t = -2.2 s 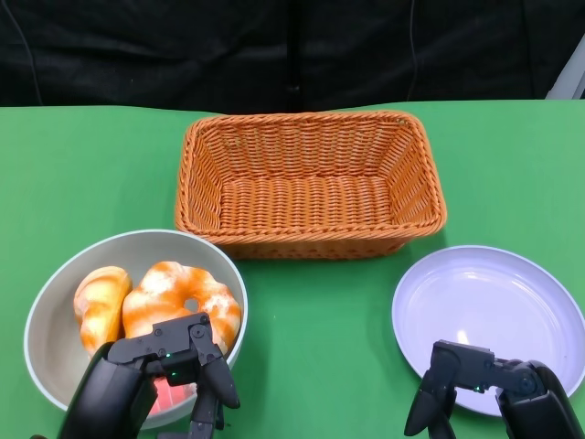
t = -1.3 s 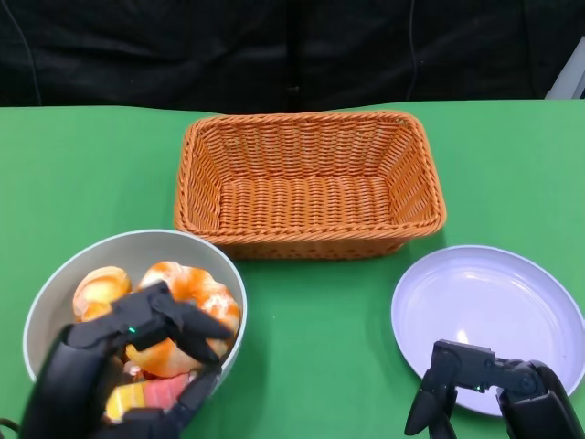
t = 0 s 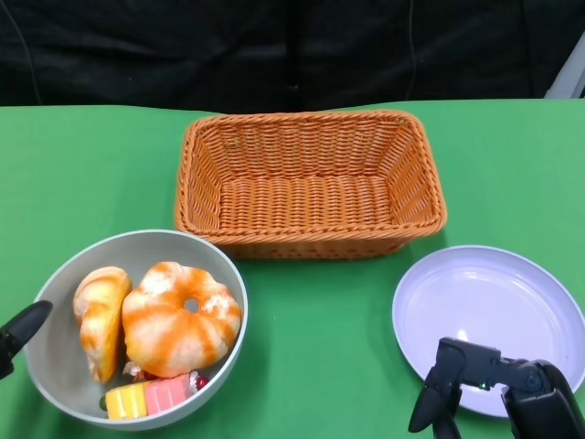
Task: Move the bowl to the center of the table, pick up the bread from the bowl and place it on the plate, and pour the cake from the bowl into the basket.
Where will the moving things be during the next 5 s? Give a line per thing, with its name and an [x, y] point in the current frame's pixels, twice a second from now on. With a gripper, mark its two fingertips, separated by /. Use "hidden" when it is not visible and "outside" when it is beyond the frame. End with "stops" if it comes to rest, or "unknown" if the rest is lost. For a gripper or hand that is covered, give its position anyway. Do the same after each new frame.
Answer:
pale gray-green bowl: [135, 329] [135, 329] [164, 331] [223, 334] [265, 336] [295, 338] [308, 341] [321, 343] stops
round orange-striped bread: [181, 319] [181, 319] [208, 322] [265, 326] [304, 328] [331, 327] [341, 324] [350, 321] [367, 291] [416, 249] [506, 241]
twisted ring bread: [102, 324] [102, 324] [129, 323] [185, 324] [223, 326] [251, 329] [263, 334] [275, 338] [280, 342] stops
yellow cake with green berry: [124, 402] [124, 402] [150, 404] [207, 408] [251, 410] [286, 412] [307, 416] [328, 419] stops
salmon-pink cake with dark cherry: [171, 393] [171, 393] [198, 397] [255, 403] [298, 405] [332, 406] [351, 407] [369, 408] stops
chocolate layer cake: [146, 360] [146, 360] [173, 361] [228, 364] [268, 366] [299, 367] [317, 368] [335, 369] stops
left gripper: [49, 304]/[0, 293] [57, 316]/[18, 291] [91, 305]/[73, 282] [130, 289]/[130, 283] [173, 290]/[170, 285] [206, 294]/[199, 284] [223, 304]/[213, 282] [241, 314]/[228, 279] [245, 310]/[228, 256] [243, 313]/[231, 258] [235, 326]/[225, 261]
right gripper: [439, 413]/[411, 430] [439, 413]/[411, 431] [441, 411]/[412, 428] [425, 403]/[393, 391] [378, 392]/[346, 313] [348, 382]/[316, 270] [341, 376]/[312, 281] [335, 369]/[307, 292] [360, 344]/[323, 292] [404, 294]/[369, 248] [490, 277]/[458, 230]

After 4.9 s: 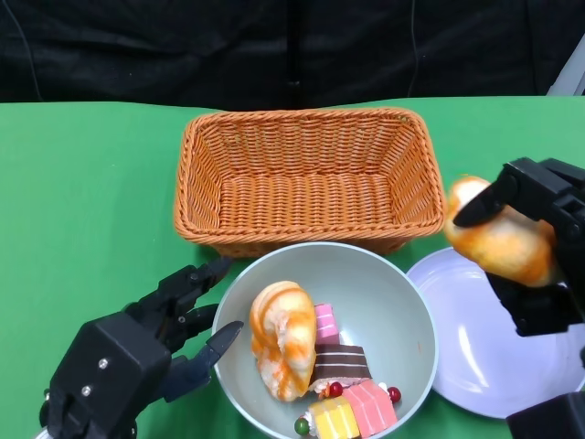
round orange-striped bread: [503, 232] [519, 276] [503, 308] [483, 313] stops
bright pink layer cake: [321, 327] [321, 327] [321, 327] [321, 327] [321, 327] [321, 327] [321, 327] [321, 327] hidden [332, 320] [330, 321]
left gripper: [241, 323]/[230, 260] [211, 337]/[202, 264] [210, 345]/[201, 273] [212, 350]/[203, 276] [217, 351]/[209, 276] [227, 352]/[218, 277] [232, 351]/[220, 276] [239, 352]/[224, 276] [243, 352]/[226, 276] [241, 351]/[225, 275] [237, 349]/[222, 274]
right gripper: [486, 270]/[455, 222] [505, 306]/[471, 262] [486, 344]/[457, 267] [459, 353]/[447, 241] [395, 348]/[385, 201] [339, 372]/[312, 227] [306, 393]/[274, 267] [286, 380]/[257, 287] [280, 354]/[258, 325] [314, 312]/[297, 315] [382, 287]/[359, 298]

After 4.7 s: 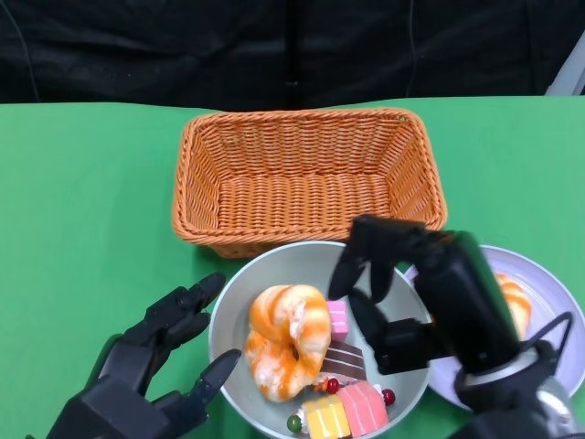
twisted ring bread: [288, 342] [288, 342] [288, 342] [289, 341] [292, 340] [294, 339] [308, 304] [332, 271] [427, 256] [499, 260] [484, 314]
yellow cake with green berry: [322, 418] [322, 418] [322, 418] [320, 419] [317, 420] [314, 421] [303, 423] [292, 424] stops
salmon-pink cake with dark cherry: [365, 408] [365, 408] [365, 408] [363, 409] [361, 411] [359, 412] [349, 416] [340, 420] stops
chocolate layer cake: [335, 365] [335, 365] [335, 365] [335, 366] [334, 368] [333, 370] [326, 370] [319, 370] stops
bright pink layer cake: [330, 321] [330, 321] [330, 321] [331, 322] [333, 325] [334, 327] [332, 331] stops
left gripper: [239, 351]/[224, 275] [235, 348]/[220, 273] [236, 348]/[222, 273] [238, 344]/[221, 269] [239, 338]/[220, 261] [241, 332]/[219, 253] [241, 332]/[218, 252] [239, 332]/[216, 254] [231, 332]/[209, 256] [226, 333]/[206, 255] [225, 335]/[205, 258]
right gripper: [351, 293]/[331, 297] [403, 284]/[378, 298] [375, 314]/[315, 268] [352, 335]/[289, 277] [333, 349]/[287, 312] [315, 363]/[284, 347] [331, 336]/[308, 323] [362, 308]/[343, 293] [455, 294]/[437, 274] [519, 296]/[498, 277] [506, 372]/[469, 291]

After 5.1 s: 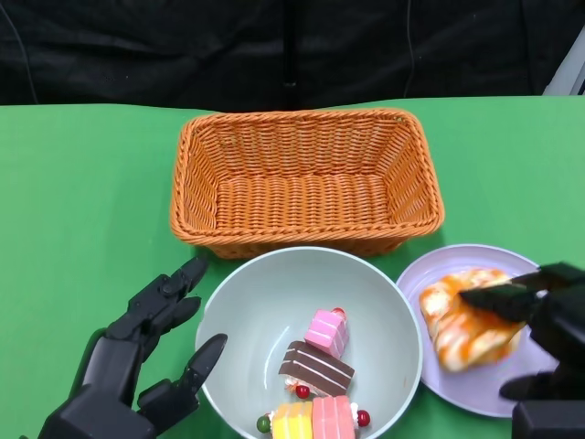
pale gray-green bowl: [312, 348] [312, 348] [312, 348] [312, 348] [312, 348] [312, 348] [311, 348] [310, 348] [304, 338] [290, 320] [279, 305]
twisted ring bread: [477, 327] [464, 348] [461, 343] [457, 338] [455, 337] [455, 337] [455, 337] [455, 337] [450, 328] [432, 312] [402, 312]
yellow cake with green berry: [292, 424] [292, 424] [292, 424] [292, 424] [292, 424] [292, 424] [291, 424] [289, 425] [293, 414] [299, 393] [297, 380]
salmon-pink cake with dark cherry: [340, 420] [340, 420] [340, 420] [340, 420] [340, 420] [340, 420] [340, 420] [337, 420] [338, 404] [341, 374] [340, 354]
chocolate layer cake: [319, 370] [319, 370] [319, 370] [319, 370] [319, 370] [319, 370] [319, 370] [318, 370] [313, 359] [305, 340] [299, 327]
bright pink layer cake: [330, 334] [330, 334] [330, 334] [330, 334] [330, 334] [330, 334] [330, 334] [329, 334] [319, 320] [301, 296] [290, 279]
left gripper: [225, 336]/[205, 259] [225, 341]/[208, 262] [224, 341]/[207, 262] [224, 341]/[206, 262] [217, 344]/[205, 260] [189, 367]/[217, 268] [162, 394]/[240, 333] [195, 383]/[254, 363] [215, 376]/[260, 379] [216, 379]/[245, 382] [215, 379]/[227, 382]
right gripper: [500, 391]/[459, 294] [484, 434]/[432, 317] [493, 405]/[459, 286] [502, 376]/[485, 256] [489, 371]/[482, 245] [458, 386]/[461, 246] [449, 373]/[467, 228] [450, 366]/[473, 222] [450, 359]/[475, 219] [449, 356]/[472, 222] [449, 357]/[469, 227]

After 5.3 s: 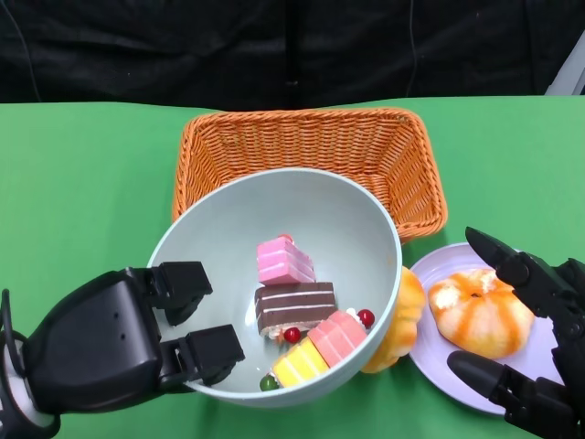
pale gray-green bowl: [273, 288] [273, 246] [269, 205] [290, 159] [330, 112] [302, 108] [260, 129] [261, 121] [273, 104] [277, 118] [279, 158]
round orange-striped bread: [482, 313] [482, 313] [482, 313] [482, 313] [482, 313] [482, 313] [482, 313] [482, 305] [482, 294] [474, 288] [474, 289]
twisted ring bread: [381, 317] [381, 317] [381, 317] [381, 317] [381, 317] [381, 317] [381, 317] [380, 312] [378, 305] [360, 303] [414, 301]
yellow cake with green berry: [296, 366] [305, 317] [318, 254] hidden hidden hidden hidden hidden hidden hidden hidden
salmon-pink cake with dark cherry: [339, 337] [345, 285] [351, 222] hidden hidden [262, 217] hidden hidden [262, 217] hidden hidden
chocolate layer cake: [295, 310] [295, 273] [291, 237] hidden hidden hidden hidden hidden hidden hidden hidden
bright pink layer cake: [284, 262] [274, 237] [259, 210] hidden hidden [294, 209] [294, 209] [294, 209] [294, 209] hidden hidden
lavender plate: [502, 329] [502, 329] [502, 329] [502, 329] [502, 329] [502, 329] [502, 329] [503, 321] [505, 311] [497, 305] [495, 305]
left gripper: [210, 370]/[222, 373] [215, 353]/[226, 341] [226, 319]/[240, 288] [263, 260]/[256, 212] [316, 192]/[271, 131] [291, 134]/[241, 118] [239, 130]/[211, 145] [231, 128]/[210, 141] [233, 123]/[215, 128] [239, 139]/[219, 133] [238, 203]/[234, 172]
right gripper: [448, 359]/[466, 230] [440, 368]/[452, 240] [426, 388]/[423, 260] [411, 401]/[398, 277] [396, 407]/[377, 288] [403, 406]/[374, 297] [399, 394]/[362, 291] [398, 383]/[356, 289] [399, 371]/[354, 288] [377, 340]/[352, 308] [429, 340]/[406, 304]

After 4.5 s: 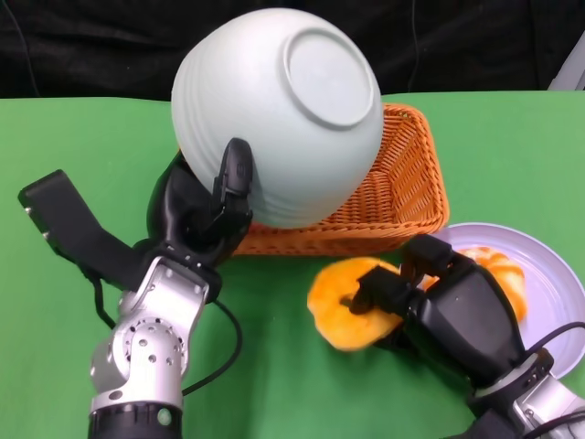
pale gray-green bowl: [277, 118] [279, 158] [281, 197] [282, 237] [283, 301] [284, 353] stops
round orange-striped bread: [474, 288] [474, 289] [473, 290] [473, 291] [455, 268] [443, 256] [447, 271] stops
twisted ring bread: [360, 303] [414, 301] [468, 300] [522, 298] [503, 273] [485, 252] [479, 245] [488, 260] [494, 289] [496, 293] [505, 293]
chocolate layer cake: hidden hidden hidden [290, 165] [279, 162] [270, 159] stops
lavender plate: [497, 305] [495, 305] [494, 305] [492, 305] [478, 288] [467, 273] stops
orange wicker basket: [311, 183] [311, 183] [311, 183] [311, 183] [301, 176] [293, 171] stops
left gripper: [239, 139]/[219, 133] [238, 203]/[234, 172] [237, 268]/[249, 212] [236, 332]/[263, 252] [219, 386]/[248, 352] [206, 432]/[245, 429] [208, 437]/[283, 403] [210, 437]/[300, 377] [210, 437]/[299, 378] [213, 437]/[300, 364] [219, 437]/[304, 327]
right gripper: [377, 340]/[352, 308] [429, 340]/[406, 304] [482, 339]/[461, 300] [535, 338]/[516, 296] [503, 344]/[495, 267] [475, 352]/[476, 243] [471, 359]/[473, 237] [486, 355]/[483, 254] [501, 348]/[489, 269] [498, 342]/[494, 239] [495, 337]/[503, 212]

